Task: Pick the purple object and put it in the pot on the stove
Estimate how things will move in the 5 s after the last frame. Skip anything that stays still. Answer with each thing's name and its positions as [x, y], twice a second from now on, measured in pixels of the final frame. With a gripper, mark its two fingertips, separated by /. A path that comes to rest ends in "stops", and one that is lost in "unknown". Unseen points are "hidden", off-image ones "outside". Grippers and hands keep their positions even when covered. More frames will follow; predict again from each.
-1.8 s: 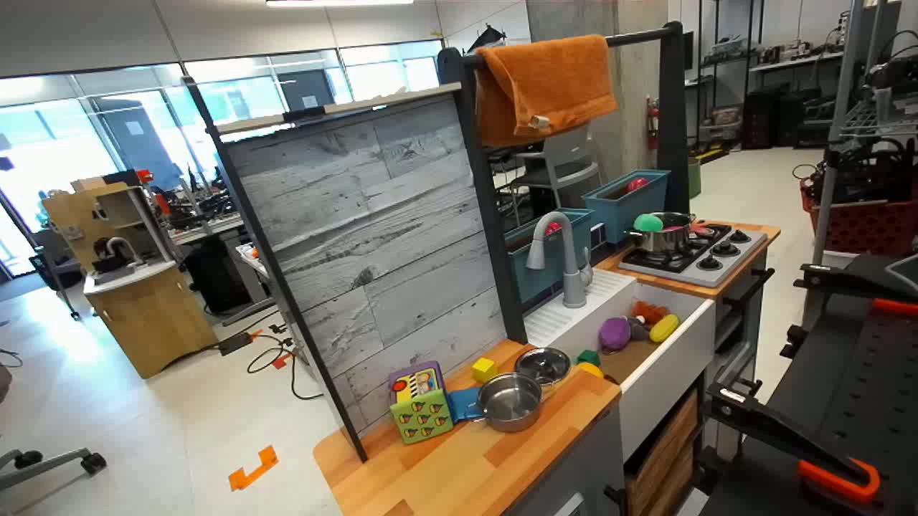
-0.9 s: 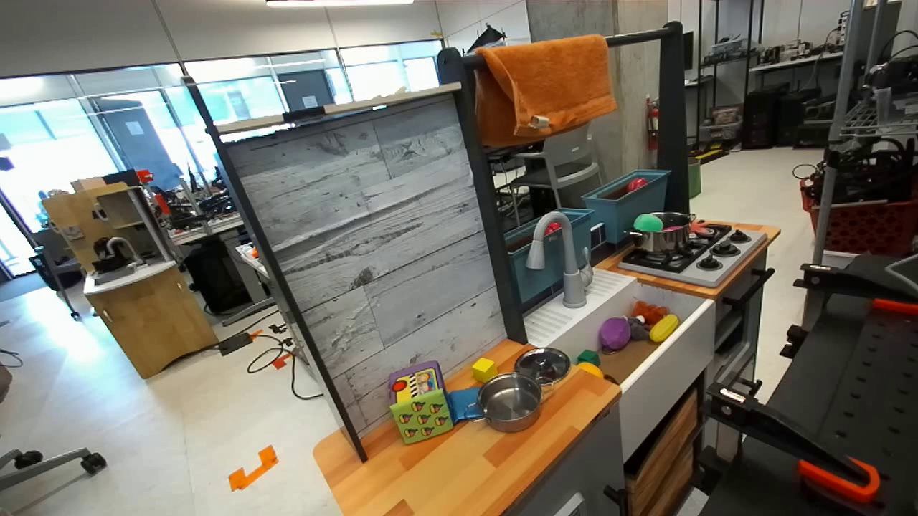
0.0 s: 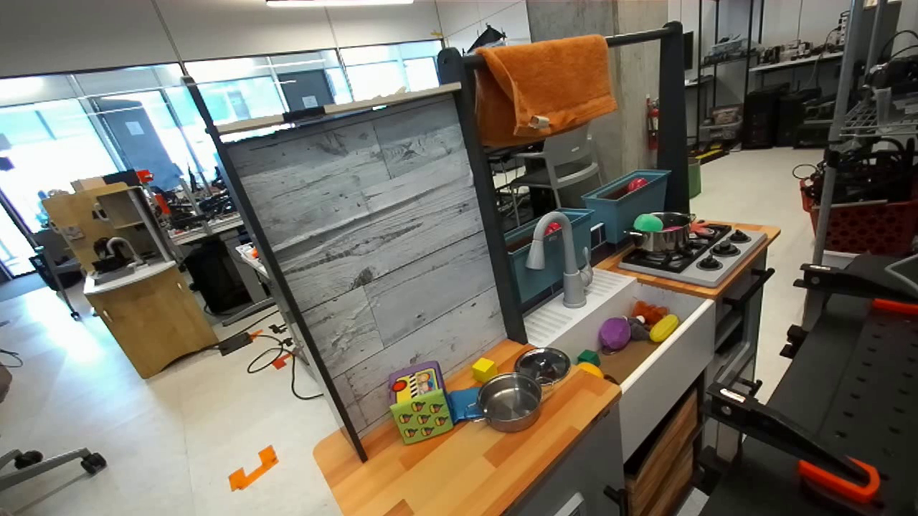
gripper: outside outside outside [737, 70]/[684, 74] [690, 99]/[646, 112] [650, 126]/[612, 141] [661, 160]/[625, 179] [669, 200]/[634, 220] [677, 245]/[645, 267] [683, 271]/[653, 295] [669, 303]/[644, 328]

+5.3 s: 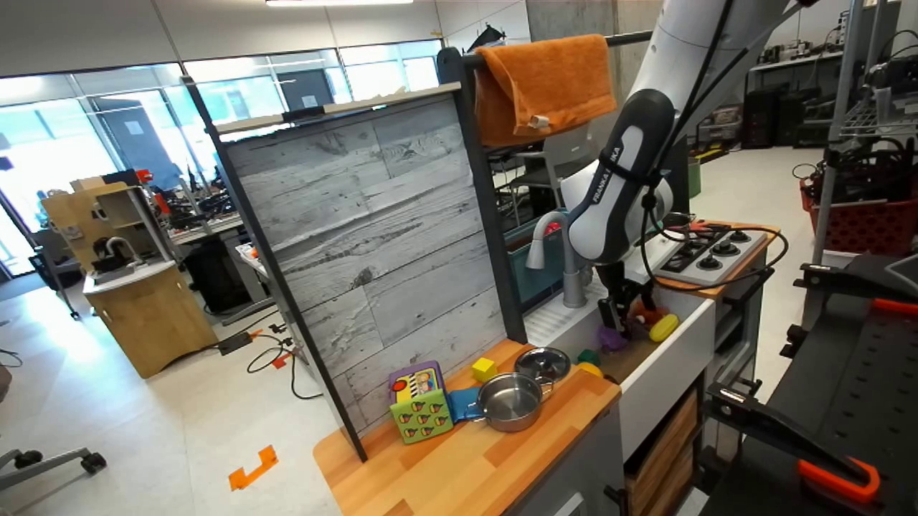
purple plush toy: [614, 333] [614, 333] [613, 335] [611, 335] [611, 336] [611, 331] [612, 319] [613, 304] [626, 247] [656, 199] [650, 173]
gripper: [650, 311]/[628, 337] [630, 298]/[613, 323] [636, 310]/[618, 334] [627, 318]/[609, 338] [624, 325]/[612, 338] [620, 332]/[616, 336] [619, 324]/[616, 328] [620, 297]/[616, 299] [636, 241]/[631, 243] [666, 193]/[660, 195] [659, 169]/[652, 171]

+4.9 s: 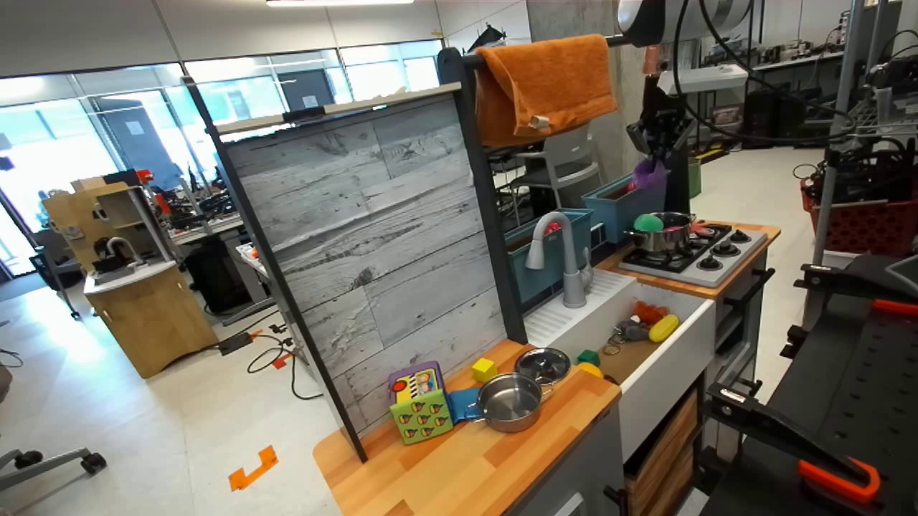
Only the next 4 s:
purple plush toy: [650, 173] [655, 173] [659, 185] [660, 198] [663, 208] [671, 213] stops
gripper: [658, 170]/[652, 172] [664, 171]/[656, 171] [670, 183]/[662, 183] [661, 199]/[654, 199] [673, 205]/[666, 205] [680, 206]/[673, 206] [681, 217]/[673, 217] [689, 212]/[658, 212] [692, 207]/[650, 207]

